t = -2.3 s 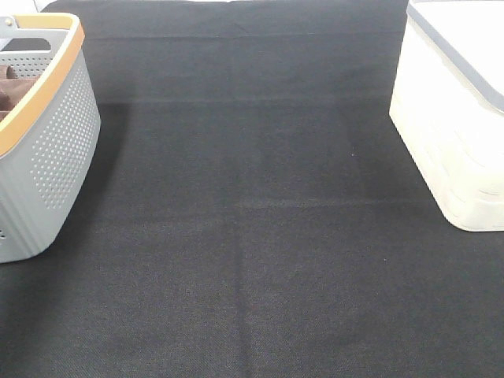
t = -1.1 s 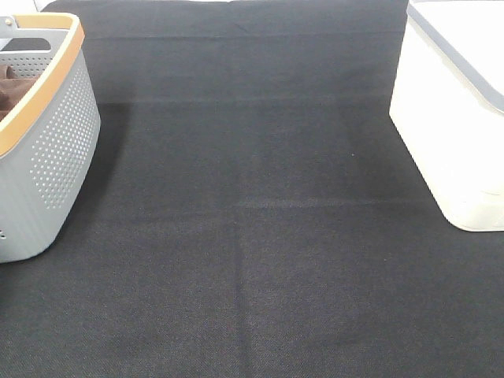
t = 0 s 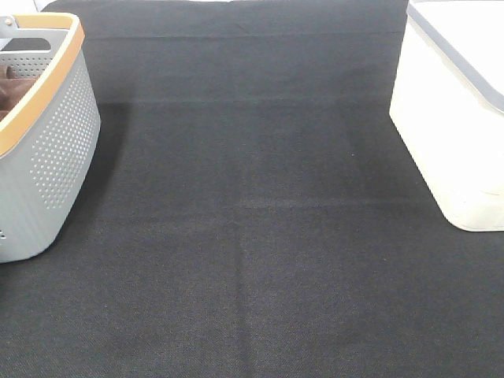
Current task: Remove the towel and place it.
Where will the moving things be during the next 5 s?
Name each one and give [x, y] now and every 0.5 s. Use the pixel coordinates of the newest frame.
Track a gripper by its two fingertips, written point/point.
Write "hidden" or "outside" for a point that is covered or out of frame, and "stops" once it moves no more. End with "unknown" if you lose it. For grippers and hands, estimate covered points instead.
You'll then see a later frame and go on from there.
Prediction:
brown towel: [11, 94] [11, 94] [11, 92] [15, 72] [20, 52] [37, 25] [140, 27] [264, 37] [269, 42] [264, 47] [268, 54]
right gripper: outside outside outside outside outside outside outside [450, 115]/[484, 51] [380, 95]/[416, 37] [304, 74]/[343, 23] [250, 49]/[294, 10]

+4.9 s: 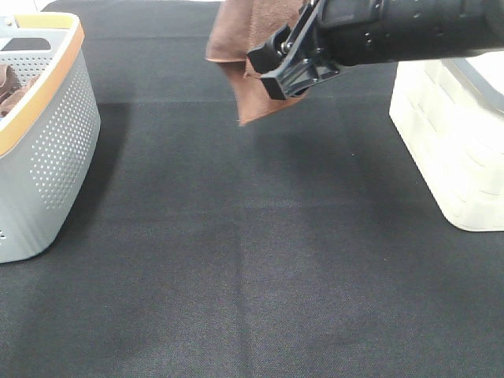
brown towel: [261, 50] [284, 62] [278, 54] [301, 65] [276, 57] [286, 63] [271, 59] [281, 61] [295, 62] [287, 58] [281, 56]
right gripper: [249, 58]/[290, 12] [250, 28]/[301, 4] [234, 39]/[284, 10] [235, 34]/[289, 12] [235, 31]/[289, 12] [239, 24]/[289, 15] [247, 25]/[287, 19] [263, 27]/[287, 23] [290, 29]/[298, 25] [301, 30]/[307, 26] [313, 27]/[319, 24]

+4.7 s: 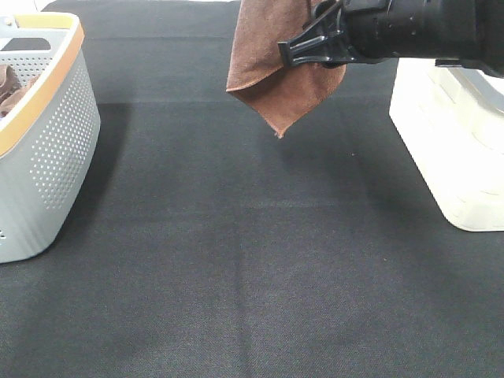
brown towel: [284, 57] [280, 55] [275, 54] [287, 55] [291, 54] [283, 54] [244, 78] [214, 104] [231, 91] [252, 71] [252, 41]
right gripper: [305, 30]/[310, 27] [318, 26]/[323, 23] [331, 22]/[336, 19] [339, 16]/[344, 13] [345, 17]/[350, 14] [337, 17]/[343, 14] [273, 18]/[280, 14] [209, 118]/[216, 112] outside outside outside

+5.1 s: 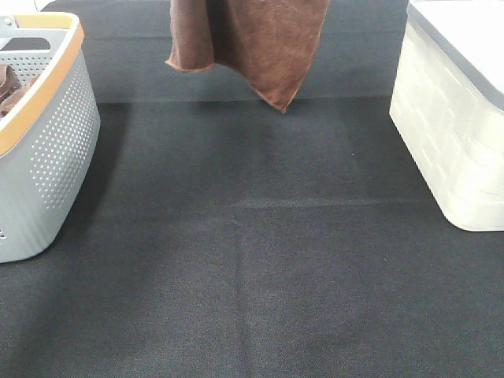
brown towel: [252, 38] [272, 51] [278, 79] [283, 106] [275, 126] [265, 146] [256, 167] [260, 192] [260, 211] [259, 205] [254, 217]
left gripper: outside outside outside [187, 88]/[193, 87] [175, 127]/[181, 126] [160, 164]/[167, 163] [148, 201]/[156, 199] [138, 228]/[154, 231] [105, 224]/[153, 239] [96, 216]/[145, 233] [75, 250]/[128, 272]
right gripper: outside outside outside [346, 100]/[351, 101] [345, 135]/[351, 135] [343, 168]/[349, 169] [344, 202]/[350, 203] [362, 232]/[379, 233] [351, 235]/[407, 235] [355, 206]/[411, 207] [359, 193]/[416, 193]

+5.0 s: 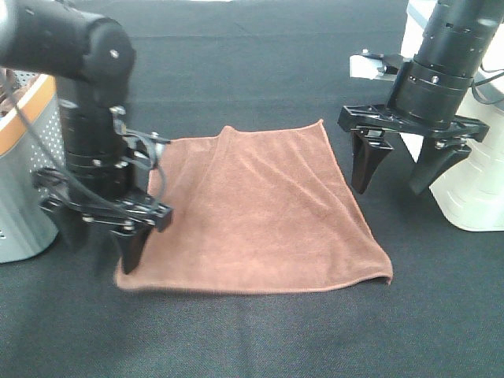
right gripper: [359, 193]/[416, 193] [368, 157]/[428, 160] [378, 122]/[440, 127] [387, 88]/[451, 96] outside outside outside outside outside outside outside

